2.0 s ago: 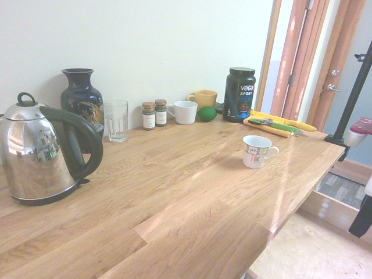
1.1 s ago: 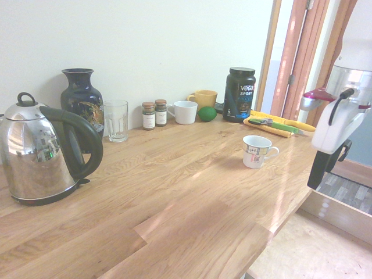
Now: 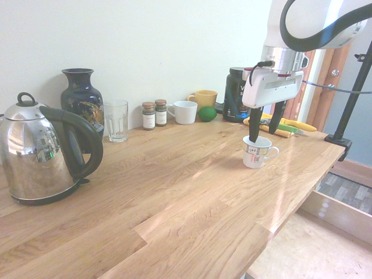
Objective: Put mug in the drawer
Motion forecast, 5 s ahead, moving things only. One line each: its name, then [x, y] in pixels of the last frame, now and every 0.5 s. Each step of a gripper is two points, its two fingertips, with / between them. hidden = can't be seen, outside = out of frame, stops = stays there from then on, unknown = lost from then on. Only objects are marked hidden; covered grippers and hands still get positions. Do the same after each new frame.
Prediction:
robot gripper: [252, 142]/[271, 133] [245, 153]/[263, 144] [244, 163]/[263, 152] [244, 169]/[264, 157] [244, 174]/[264, 160] [246, 172]/[262, 162] [252, 169]/[259, 163] [254, 167]/[258, 163] [254, 165]/[258, 162] [255, 162]/[259, 158] [255, 156]/[259, 153]

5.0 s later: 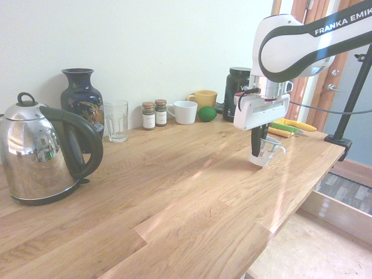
white patterned mug: [264, 151] [269, 142] [297, 143] [328, 151] [356, 174] [360, 203] [348, 232] [334, 242] [331, 248] [331, 251] [331, 252]
robot gripper: [255, 156]/[259, 153] [260, 147]/[264, 144] [288, 149]/[292, 146] [319, 159]/[323, 155] [351, 183]/[355, 179] [359, 213]/[362, 208] [341, 244]/[344, 239] [327, 254]/[330, 249] [323, 260]/[326, 256] [321, 265]/[325, 260] [320, 268]/[327, 258]

